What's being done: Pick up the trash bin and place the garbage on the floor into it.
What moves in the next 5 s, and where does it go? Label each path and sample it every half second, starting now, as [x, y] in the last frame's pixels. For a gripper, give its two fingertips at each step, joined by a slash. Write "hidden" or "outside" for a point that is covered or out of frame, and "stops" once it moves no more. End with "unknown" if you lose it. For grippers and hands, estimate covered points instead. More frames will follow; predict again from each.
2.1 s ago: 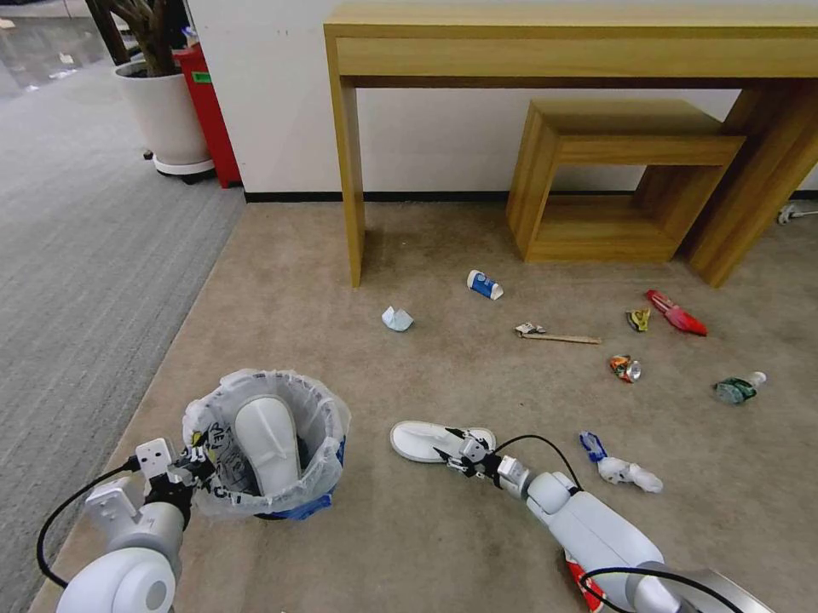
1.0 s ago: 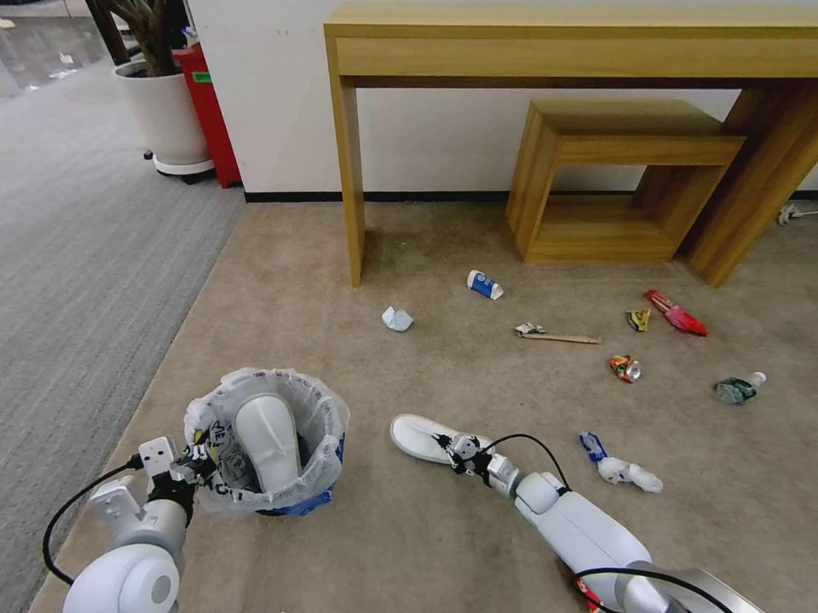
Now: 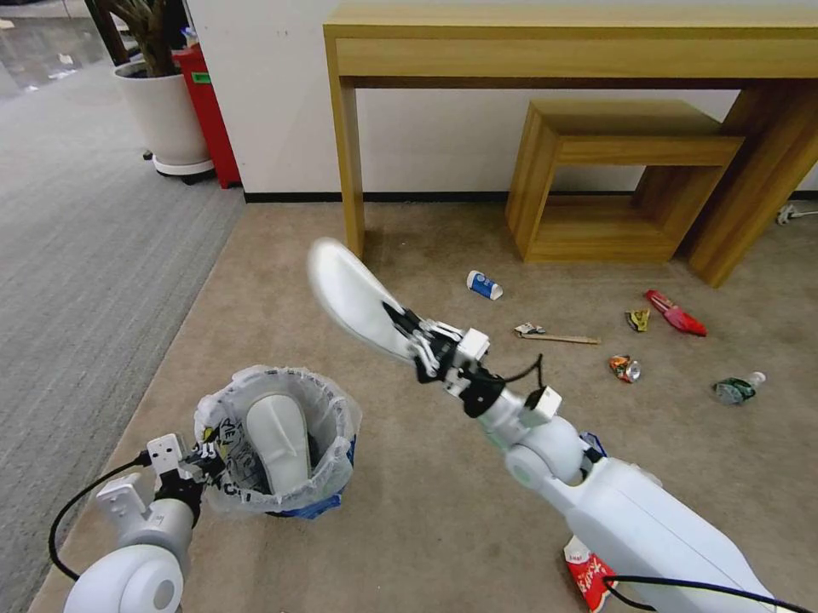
white slipper: [368, 304] [270, 332] [222, 405] [219, 419] [209, 437] [226, 445] [254, 459] [254, 467] stops
robot's right gripper: [390, 311]/[390, 311] [289, 343]/[288, 343] [245, 407]/[244, 407] [238, 419]/[238, 419] [217, 441]/[217, 441] [232, 424]/[224, 437] [269, 369]/[240, 413] [419, 292]/[373, 320] [518, 269]/[469, 282] [562, 306]/[516, 299] [585, 390]/[542, 369]

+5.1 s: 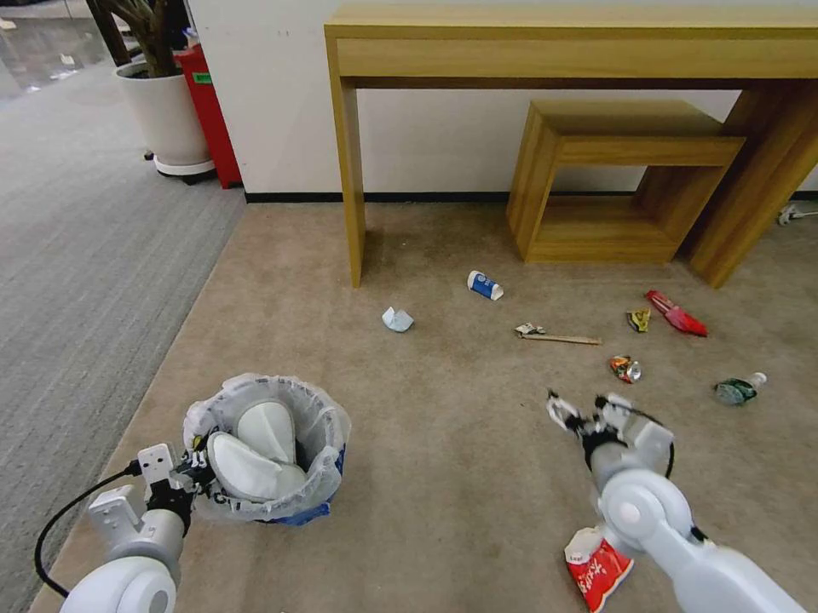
crushed red paper cup: [597, 566] [597, 566] [597, 566] [597, 566] [575, 501] [553, 436] [530, 372] [439, 361] [349, 384] [308, 399] [297, 420]
robot's right gripper: [594, 414]/[551, 391] [621, 493]/[575, 458] [667, 552]/[615, 509] [623, 565]/[579, 527] [604, 564]/[579, 543] [586, 511]/[586, 511] [536, 361]/[536, 361] [448, 357]/[448, 357] [361, 379]/[361, 380] [311, 408]/[311, 409] [307, 440]/[307, 440]

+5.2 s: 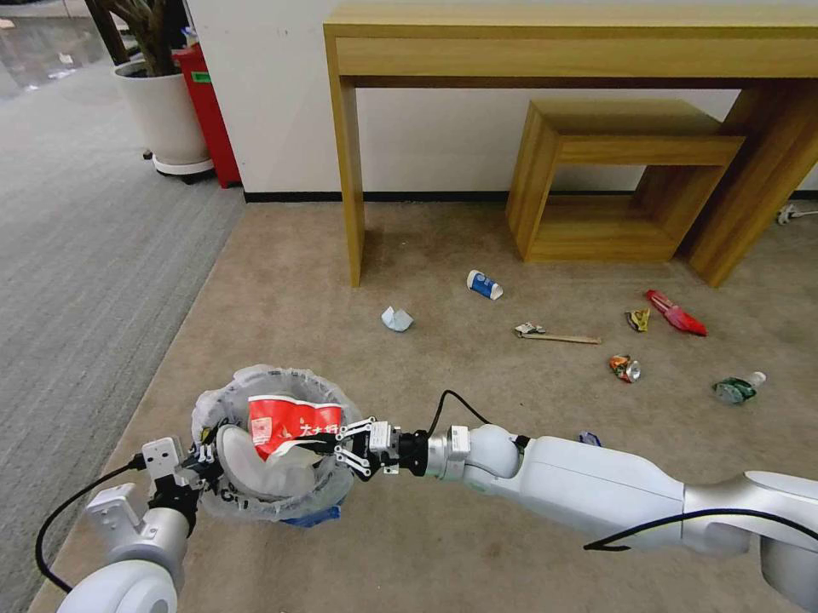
trash bin with plastic liner: [277, 446] [277, 444] [276, 445] [276, 447] [279, 450] [281, 458] [286, 470] stops
white slipper: [263, 465] [263, 465] [263, 465] [263, 466] [264, 468] [266, 475] [270, 487] stops
white slipper: [280, 444] [280, 443] [279, 444] [279, 446] [280, 448] [283, 455] [288, 466] stops
crushed red paper cup: [293, 428] [280, 442] [289, 454] [298, 458] [299, 461] [298, 470] [302, 482] stops
crumpled white and blue plastic bag: [619, 466] [619, 466] [619, 466] [619, 466] hidden [619, 466] [619, 466] [619, 466] [619, 466] [623, 479] [628, 496]
robot's left gripper: [215, 432]/[217, 432] [215, 433]/[217, 432] [214, 433]/[216, 432] [212, 433]/[214, 433] [218, 434]/[219, 433] [214, 442]/[216, 442] [224, 450]/[225, 449] stops
robot's right gripper: [302, 445]/[302, 445] [284, 446]/[284, 446] [291, 421]/[283, 449] [385, 313]/[349, 353] [539, 270]/[486, 284] [624, 308]/[563, 311] [643, 326]/[580, 328] [646, 328]/[583, 331] [639, 328]/[577, 333] [633, 329]/[571, 334] [632, 328]/[570, 333]

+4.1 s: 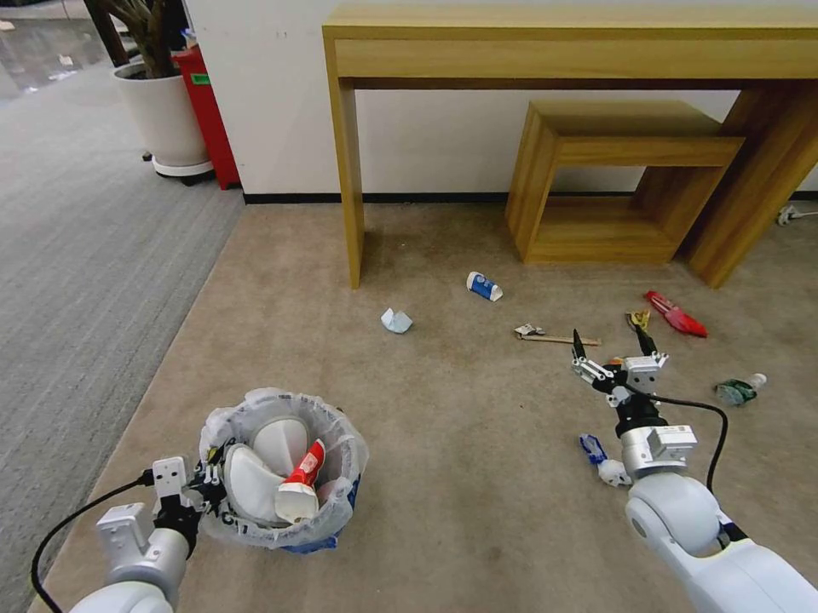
crumpled white and blue plastic bag: [619, 466] [624, 483] [630, 499] [635, 514] [638, 522] [641, 528] [643, 534] stops
robot's right gripper: [637, 328]/[575, 333] [632, 328]/[570, 334] [632, 327]/[570, 332] [630, 326]/[568, 332] [627, 324]/[565, 330] [626, 324]/[564, 330] [624, 327]/[564, 332] [635, 389]/[579, 377] [660, 398]/[602, 384] [690, 371]/[625, 375] [660, 408]/[622, 452]

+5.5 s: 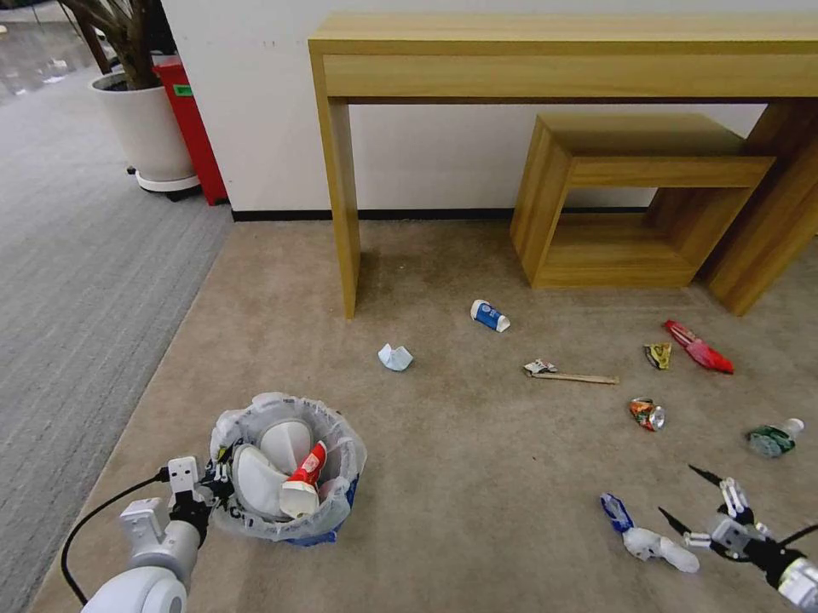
trash bin with plastic liner: [288, 469] [288, 469] [286, 470] [286, 473] [286, 473] [288, 472] [292, 471] [298, 467] [303, 461] [308, 455] [307, 453]
white slipper: [272, 485] [272, 485] [271, 487] [270, 489] [270, 489] [272, 489] [276, 488] [281, 484] [285, 478] [289, 471] [288, 470]
white slipper: [290, 466] [290, 466] [289, 467] [288, 469] [288, 469] [289, 468] [293, 466] [300, 462] [307, 455] [313, 448] [312, 446]
crushed red paper cup: [303, 481] [302, 481] [300, 483] [300, 485] [300, 485] [303, 485] [307, 484] [315, 481] [322, 476] [329, 471] [327, 467]
crumpled white and blue plastic bag: [645, 538] [645, 538] [645, 538] [645, 538] [647, 538] [599, 492] [528, 433] [438, 392] [374, 412] [309, 432] [294, 446]
robot's left gripper: [230, 451]/[231, 451] [229, 452]/[231, 452] [228, 452]/[229, 452] [227, 454]/[229, 454] [226, 454]/[228, 453] [227, 453]/[229, 453] [234, 455]/[235, 455] [235, 448]/[237, 448] [249, 434]/[251, 434] stops
robot's right gripper: [692, 472]/[662, 514] [705, 509]/[671, 546] [700, 526]/[666, 564] [685, 525]/[651, 557] [683, 538]/[656, 559] [658, 546]/[653, 550] [551, 432]/[550, 432] [464, 393]/[464, 393] [411, 404]/[411, 404] [333, 440]/[333, 441] [326, 449]/[322, 461]

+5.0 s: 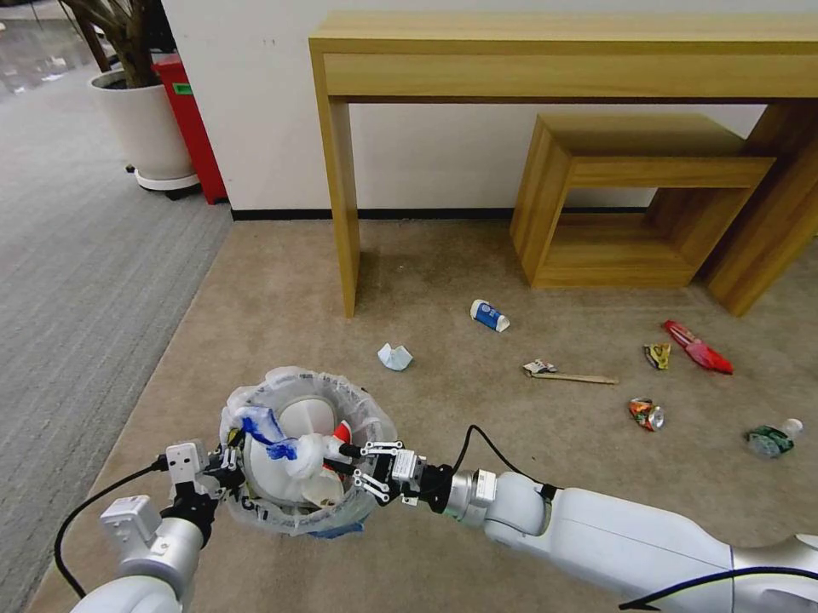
trash bin with plastic liner: [307, 453] [302, 455] [295, 451] [292, 450] [291, 451] [286, 451] [284, 453] [282, 455] [281, 454] [275, 455] [259, 458]
white slipper: [288, 470] [282, 470] [275, 466] [272, 465] [272, 466] [266, 468] [264, 470] [263, 471] [262, 471] [256, 472] [240, 476]
white slipper: [312, 446] [305, 448] [297, 445] [294, 445] [294, 446] [288, 446] [286, 448] [285, 450] [284, 449] [278, 450] [262, 454]
crushed red paper cup: [327, 467] [320, 466] [311, 462] [308, 461] [308, 462] [302, 461] [300, 464] [299, 465] [298, 464] [292, 465] [276, 468]
crumpled white and blue plastic bag: [294, 446] [291, 476] [284, 478] [281, 479] [281, 480] [274, 482] [273, 484] [272, 485] [271, 485] [265, 485] [250, 488]
robot's left gripper: [243, 432]/[245, 432] [240, 435]/[241, 435] [231, 429]/[233, 429] [228, 428]/[229, 428] [229, 430]/[231, 429] [221, 432]/[223, 431] [221, 434]/[222, 434] [219, 437]/[221, 436] [219, 437]/[220, 437] [214, 438]/[216, 437] [191, 446]/[193, 445]
robot's right gripper: [326, 449]/[322, 461] [349, 397]/[326, 440] [490, 291]/[442, 324] [585, 279]/[527, 300] [649, 313]/[584, 324] [643, 315]/[579, 327] [642, 316]/[578, 328] [639, 316]/[576, 329] [637, 314]/[574, 327] [624, 314]/[564, 328] [619, 314]/[560, 329]

